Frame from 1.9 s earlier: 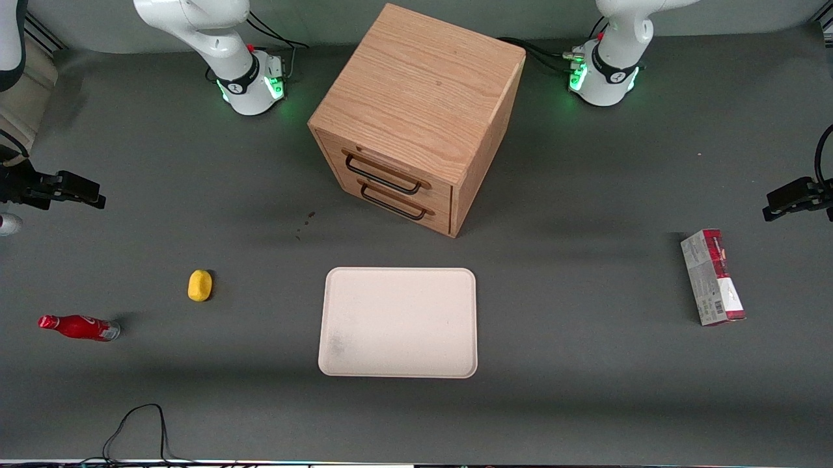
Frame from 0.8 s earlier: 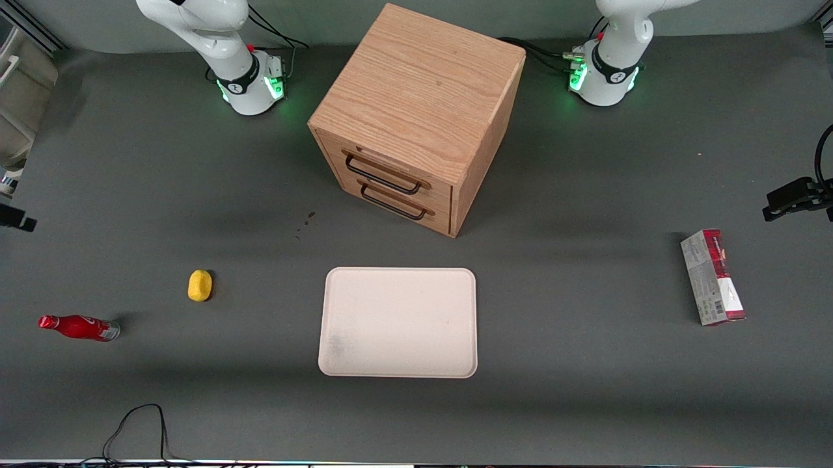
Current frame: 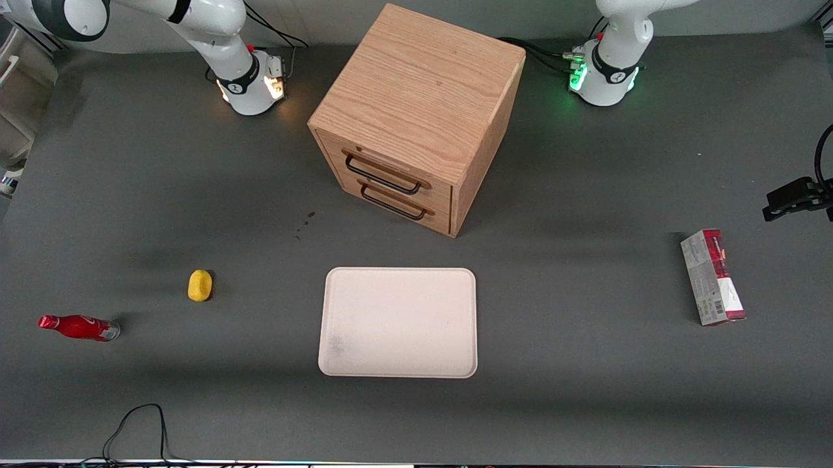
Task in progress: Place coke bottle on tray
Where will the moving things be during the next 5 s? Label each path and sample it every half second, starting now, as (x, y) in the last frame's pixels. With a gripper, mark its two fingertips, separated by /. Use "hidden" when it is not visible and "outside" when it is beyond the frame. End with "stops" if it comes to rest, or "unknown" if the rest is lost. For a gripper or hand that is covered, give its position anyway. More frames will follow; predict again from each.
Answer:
red coke bottle: (82, 328) (82, 328) (82, 328) (82, 328) (82, 328) (82, 328) (82, 328) (82, 328) (53, 307) (3, 258) (30, 245)
gripper: outside outside/(10, 289) (1, 305)/(42, 306) (27, 317)/(65, 318) (29, 318)/(67, 318) (33, 321)/(71, 321) (49, 322)/(65, 321) (50, 322)/(63, 321) (15, 302)/(29, 301) outside outside

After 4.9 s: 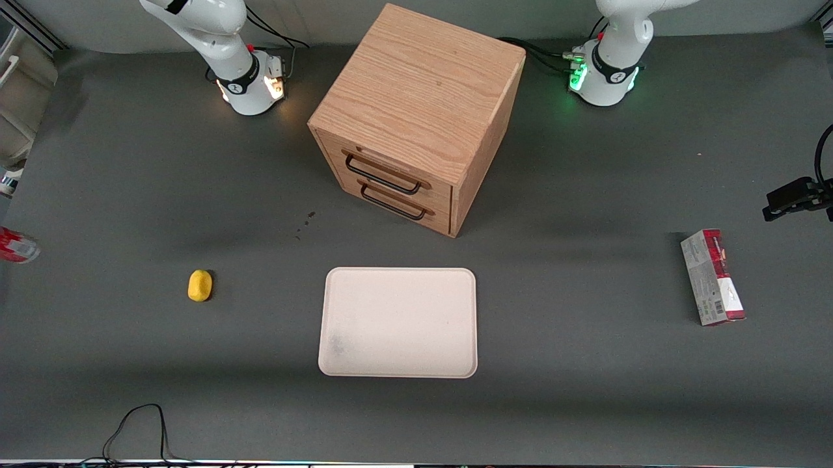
red coke bottle: (3, 242) (136, 254) (283, 248) (310, 281) (331, 308) (336, 322) (341, 336) stops
gripper: outside (94, 240)/(112, 235) (262, 226)/(280, 223) (287, 250)/(303, 248) (315, 305)/(329, 304) (325, 322)/(338, 321) (327, 328)/(340, 327) (310, 324)/(347, 322) (253, 257)/(303, 254) (180, 208)/(235, 208) (99, 184)/(152, 183)

